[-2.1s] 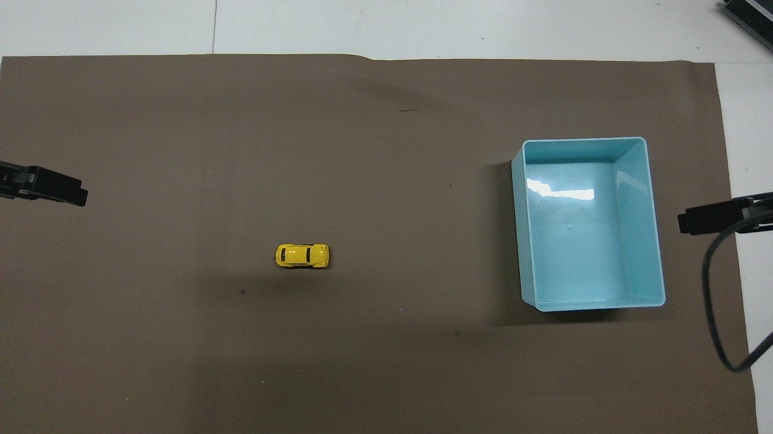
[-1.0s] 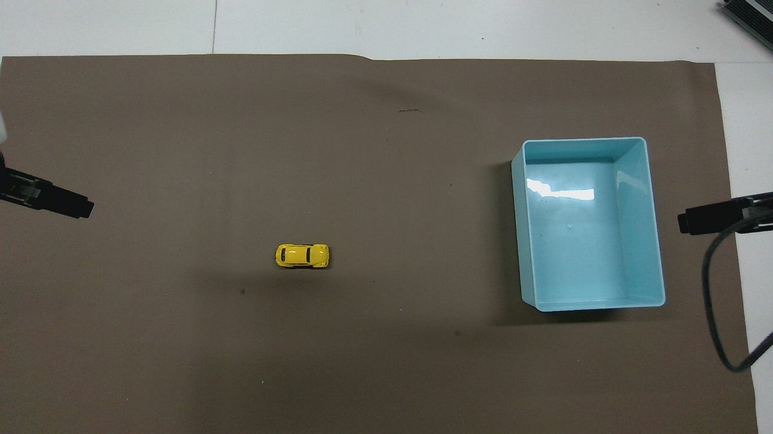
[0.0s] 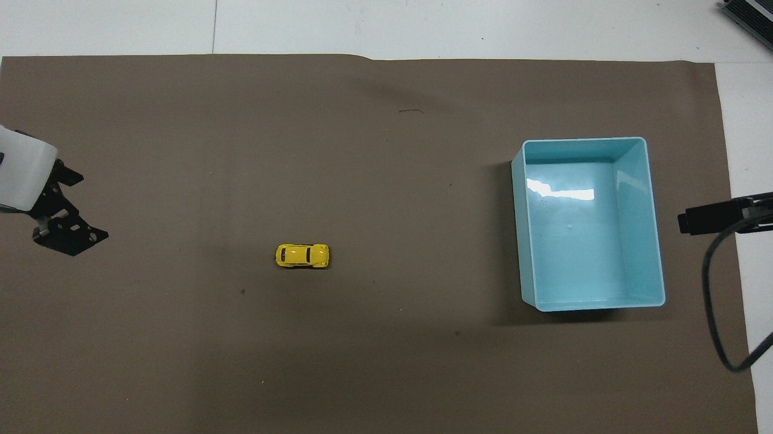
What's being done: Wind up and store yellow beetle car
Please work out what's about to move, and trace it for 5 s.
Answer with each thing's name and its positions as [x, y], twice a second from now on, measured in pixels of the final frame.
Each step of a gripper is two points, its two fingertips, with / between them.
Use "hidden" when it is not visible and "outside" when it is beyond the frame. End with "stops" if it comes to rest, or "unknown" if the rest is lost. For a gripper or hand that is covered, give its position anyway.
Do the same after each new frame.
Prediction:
yellow toy beetle car: [302, 256] [302, 256] [302, 256] [302, 256] [302, 256] [302, 256] [302, 256] [298, 256] [293, 256] [267, 252] [248, 249]
robot's left gripper: [97, 235]/[74, 182] [138, 238]/[129, 185] [185, 244]/[181, 196] [234, 256]/[232, 212] [280, 265]/[276, 221] [290, 269]/[284, 226] [306, 274]/[299, 237] [303, 265]/[300, 246] [293, 264]/[291, 245] [264, 260]/[263, 241] [244, 257]/[242, 238]

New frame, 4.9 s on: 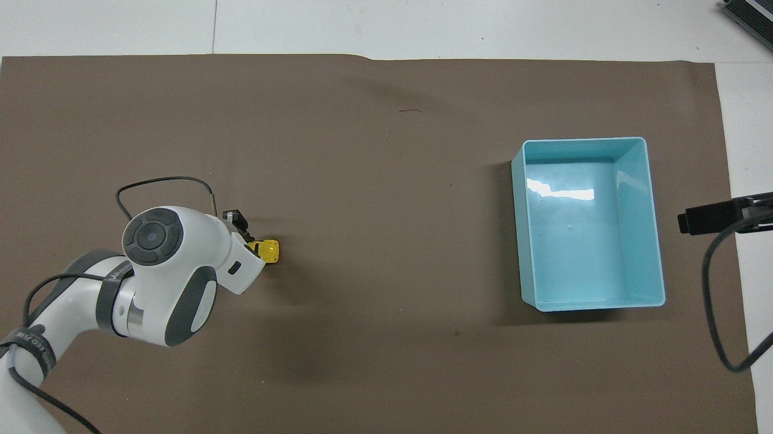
yellow toy beetle car: [252, 250] [238, 248] [288, 251] [413, 251] [481, 251] stops
robot's left gripper: [251, 258]/[249, 239] [234, 256]/[232, 237] [231, 258]/[222, 216] [200, 226]/[164, 194] [122, 186]/[65, 177] [94, 189]/[30, 189] [80, 194]/[13, 195] stops
robot's right gripper: [763, 214]/[687, 223] [763, 214]/[687, 223] [763, 214]/[687, 223] [769, 215]/[693, 222] [768, 216]/[693, 226] [735, 212]/[677, 256] [686, 214]/[657, 277] [599, 200]/[586, 260] [538, 205]/[531, 258] [513, 210]/[510, 259] [491, 216]/[490, 261]

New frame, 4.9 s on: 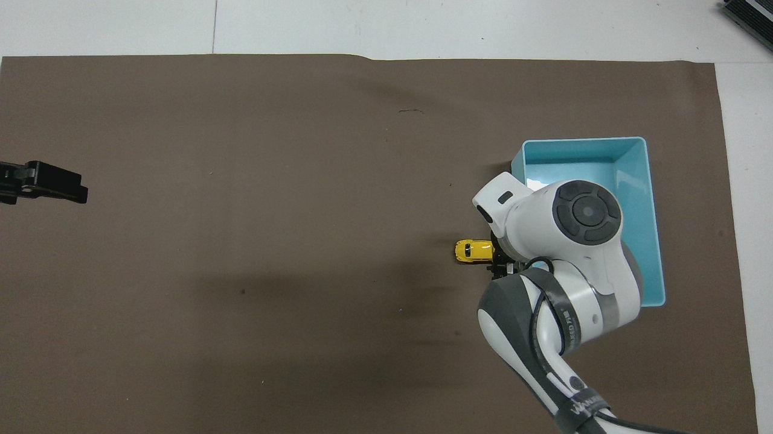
yellow toy beetle car: [481, 251] [481, 251] [481, 251] [481, 248] [481, 236] [494, 223] [538, 217] [581, 220] [587, 228] [578, 232] [569, 237]
robot's right gripper: [494, 218]/[493, 264] [483, 215]/[481, 258] [481, 221]/[481, 260] [480, 234]/[481, 254] [479, 221]/[479, 241] [487, 210]/[488, 232] [542, 202]/[543, 224] [593, 210]/[596, 231] [587, 219]/[589, 240] [576, 222]/[577, 242] [571, 224]/[572, 243]

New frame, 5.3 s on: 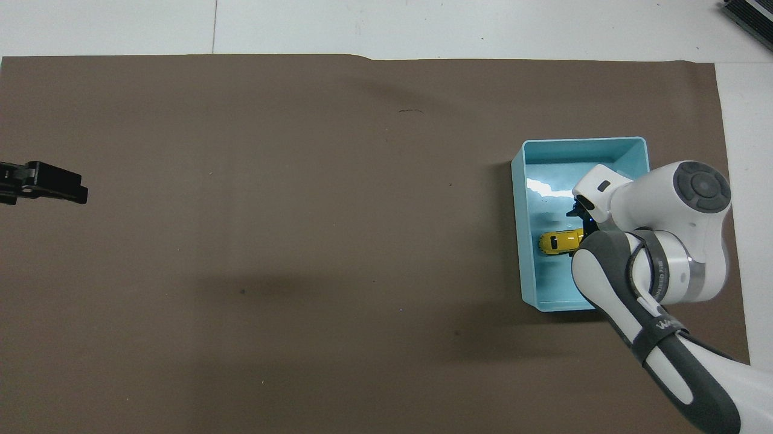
robot's right gripper: [571, 216]/[574, 250] [576, 203]/[579, 246] [590, 190]/[591, 235] [603, 183]/[604, 231] [632, 179]/[626, 229] [653, 181]/[633, 230] [661, 183]/[624, 222] [703, 194]/[649, 214] [728, 194]/[667, 198] stops

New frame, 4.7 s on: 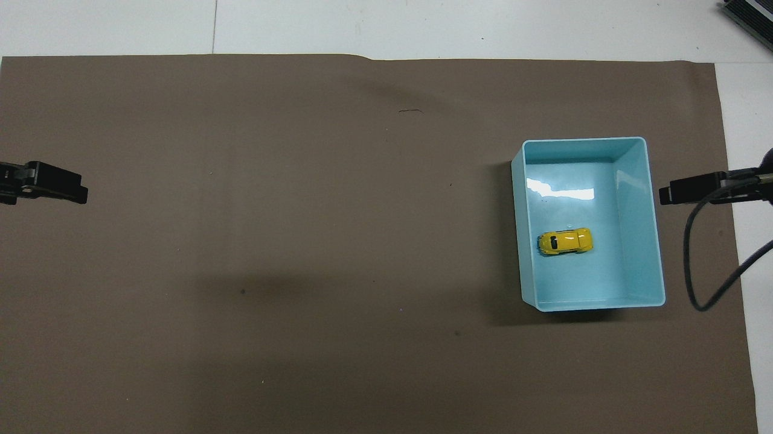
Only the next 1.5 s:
robot's right gripper: [727, 192]/[666, 196] [722, 191]/[661, 196] [710, 196]/[649, 202] [717, 198]/[655, 204]

